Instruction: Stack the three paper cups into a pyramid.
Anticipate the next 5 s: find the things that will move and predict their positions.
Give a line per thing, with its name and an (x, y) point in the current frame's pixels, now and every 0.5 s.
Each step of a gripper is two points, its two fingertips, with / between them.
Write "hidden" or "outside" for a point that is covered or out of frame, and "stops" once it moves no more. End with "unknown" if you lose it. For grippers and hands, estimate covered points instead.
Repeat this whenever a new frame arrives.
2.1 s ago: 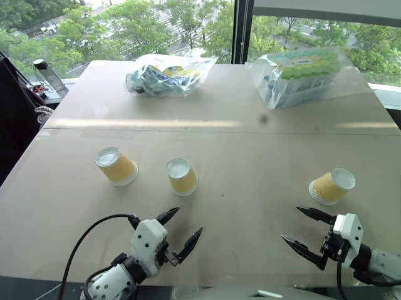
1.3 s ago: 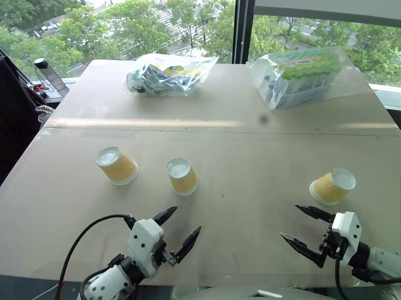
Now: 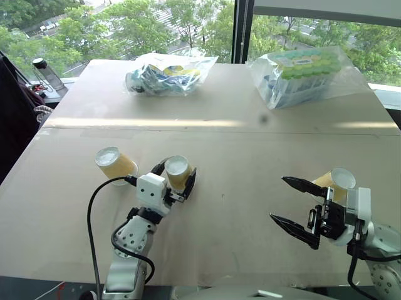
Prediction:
yellow paper cup: (180, 174) (184, 170) (217, 147) (222, 148) (222, 149) (222, 149) (222, 149) (222, 149) (222, 149) (220, 149) (218, 150)
yellow paper cup: (331, 186) (331, 186) (331, 186) (331, 186) (331, 186) (331, 186) (331, 186) (329, 186) (289, 166) (254, 152) (246, 152)
left gripper: (170, 157)/(196, 167) (172, 159)/(195, 161) (209, 134)/(231, 139) (212, 134)/(235, 142) (211, 138)/(231, 160) (224, 171)/(231, 210) (227, 165)/(236, 203) (222, 158)/(234, 194) (204, 158)/(222, 186) (189, 162)/(213, 184) (186, 164)/(211, 184)
right gripper: (281, 178)/(269, 214) (283, 172)/(269, 209) (288, 159)/(268, 185) (292, 159)/(270, 182) (317, 159)/(290, 181) (358, 165)/(325, 176) (348, 163)/(318, 171) (345, 168)/(318, 174) (300, 150)/(279, 158) (262, 136)/(243, 146) (253, 135)/(234, 146)

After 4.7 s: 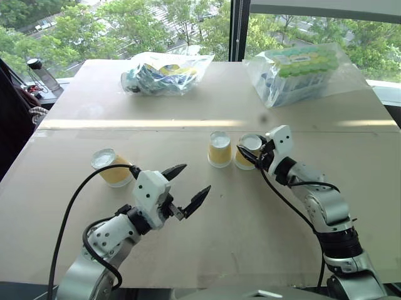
yellow paper cup: (113, 168) (111, 169) (110, 170) (112, 169) (114, 167) (117, 165) (117, 162) (164, 122) (216, 107) (232, 121) (234, 126)
left gripper: (187, 164)/(211, 185) (186, 163)/(211, 184) (185, 167)/(209, 188) (145, 173)/(176, 182) (108, 169)/(144, 169) (95, 159)/(130, 158) (94, 152)/(123, 150) (151, 105)/(171, 111) (211, 85)/(226, 99) (232, 98)/(244, 116) (238, 93)/(250, 116)
right gripper: (256, 135)/(237, 146) (252, 135)/(232, 146) (259, 140)/(239, 156) (269, 159)/(255, 185) (271, 162)/(261, 196) (268, 154)/(259, 190) (267, 155)/(256, 190) (283, 153)/(269, 186) (301, 151)/(282, 180) (305, 149)/(283, 178) (304, 148)/(283, 178)

